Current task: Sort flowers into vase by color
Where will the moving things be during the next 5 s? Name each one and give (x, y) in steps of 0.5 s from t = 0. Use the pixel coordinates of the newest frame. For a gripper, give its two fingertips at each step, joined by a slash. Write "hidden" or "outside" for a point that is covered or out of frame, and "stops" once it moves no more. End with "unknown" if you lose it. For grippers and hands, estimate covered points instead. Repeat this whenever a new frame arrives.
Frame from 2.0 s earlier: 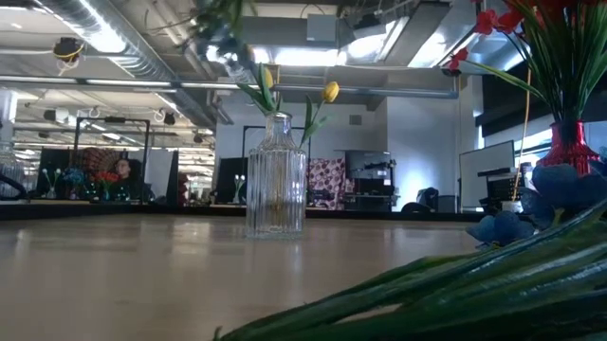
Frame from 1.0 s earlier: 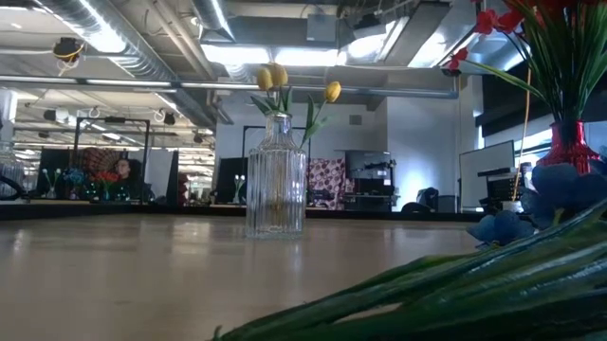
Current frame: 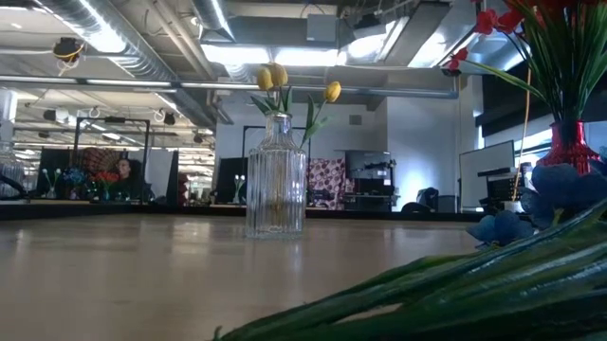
blue flower bunch with green leaves: hidden hidden hidden (273, 36) (282, 43) (275, 58) (270, 66) (268, 66) (267, 66) hidden hidden
blue flower bunch with green leaves: (493, 270) (493, 270) (493, 270) (493, 270) (493, 270) (493, 270) (493, 270) (493, 270) (493, 270) (505, 270) (462, 192)
robot's left gripper: outside outside outside outside outside outside outside outside outside (413, 325)/outside (391, 339)/outside
robot's right gripper: outside outside outside outside outside/(253, 1) outside outside outside outside outside outside

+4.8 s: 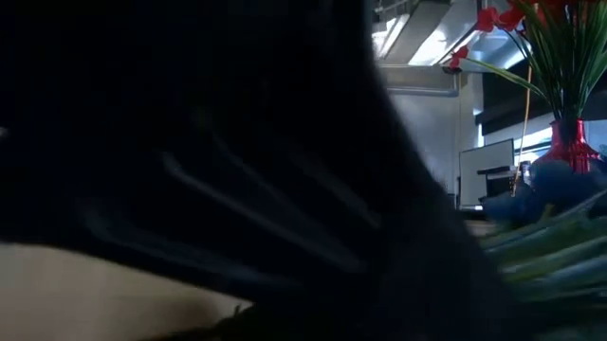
blue flower bunch with green leaves: (503, 265) (401, 81) hidden hidden hidden hidden hidden hidden (302, 17) (296, 32) (291, 44)
robot's left gripper: outside (336, 68)/(338, 67) outside outside outside outside outside outside outside outside outside

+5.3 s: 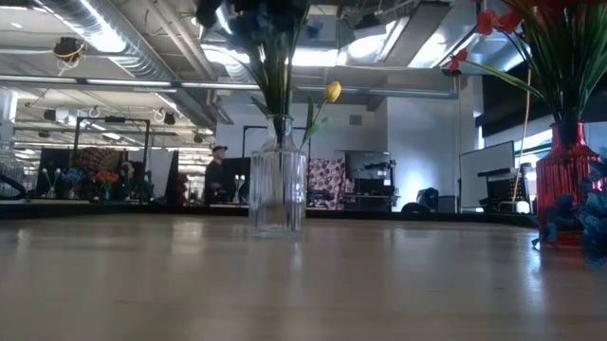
blue flower bunch with green leaves: (288, 49) (280, 59) (279, 57) (278, 56) (278, 56) (280, 58) stops
robot's left gripper: (305, 13)/(307, 12) (300, 36)/(307, 29) (270, 40)/(281, 21) (246, 53)/(257, 33) (255, 5)/outside (276, 6)/outside (288, 44)/(288, 43) (275, 32)/(284, 16) outside outside outside

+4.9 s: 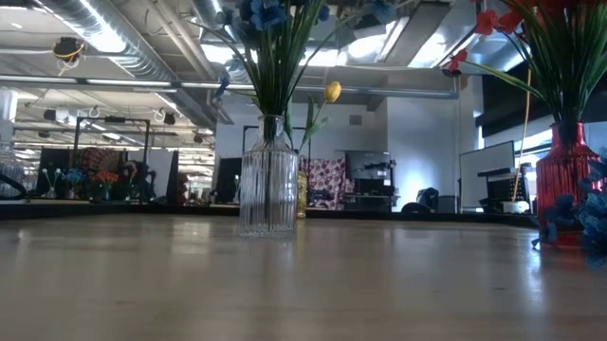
blue flower bunch with green leaves: (588, 218) (588, 218) (588, 218) (582, 195) (554, 170) hidden hidden hidden hidden hidden hidden

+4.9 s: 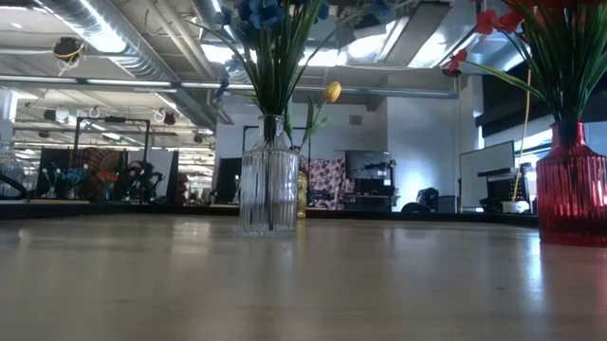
clear ribbed glass vase: (269, 180) (269, 180) (269, 180) (269, 180) (271, 181) (270, 181) (262, 181) (254, 181) (229, 179) (208, 177) (190, 176)
blue flower bunch with green leaves: (267, 66) (267, 66) (267, 66) (267, 66) (266, 68) (267, 70) (266, 70) (262, 68) (242, 65) (225, 63) (211, 60)
blue flower bunch with green leaves: (283, 63) (283, 63) (283, 63) (283, 63) (283, 65) (284, 67) (281, 66) (274, 63) (254, 61) (238, 59) (223, 57)
blue flower bunch with green leaves: hidden hidden hidden (282, 33) (279, 45) (279, 54) (275, 58) (268, 59) (249, 57) (232, 55) (218, 53)
robot's left gripper: outside outside outside outside outside (300, 26)/(301, 26) (287, 85)/(288, 85) (271, 107)/(275, 105) (262, 99)/(270, 89) (239, 85)/(248, 66) (218, 70)/(222, 49)

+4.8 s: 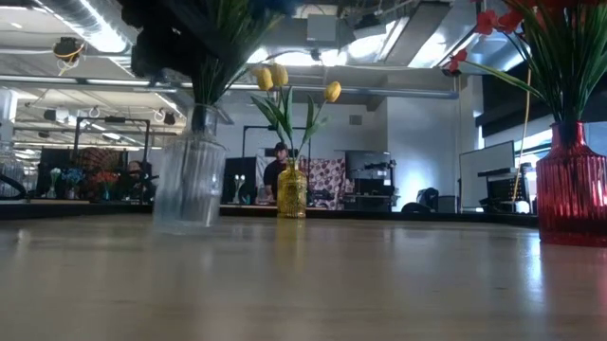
blue flower bunch with green leaves: (214, 61) (207, 60) (200, 60) (193, 60) stops
blue flower bunch with green leaves: (227, 57) (219, 57) (210, 57) (203, 57) stops
blue flower bunch with green leaves: (221, 53) (213, 53) (205, 54) (198, 54) stops
robot's left gripper: (219, 85)/(228, 64) (210, 61)/(211, 50) (196, 68)/(193, 42) (146, 44)/(131, 12) outside outside outside outside outside (163, 15)/(162, 14) (148, 33)/(146, 32)
robot's right gripper: outside outside outside outside outside outside outside (386, 27)/(389, 30) (480, 63)/(484, 65) (470, 91)/(472, 94) (462, 111)/(463, 114)

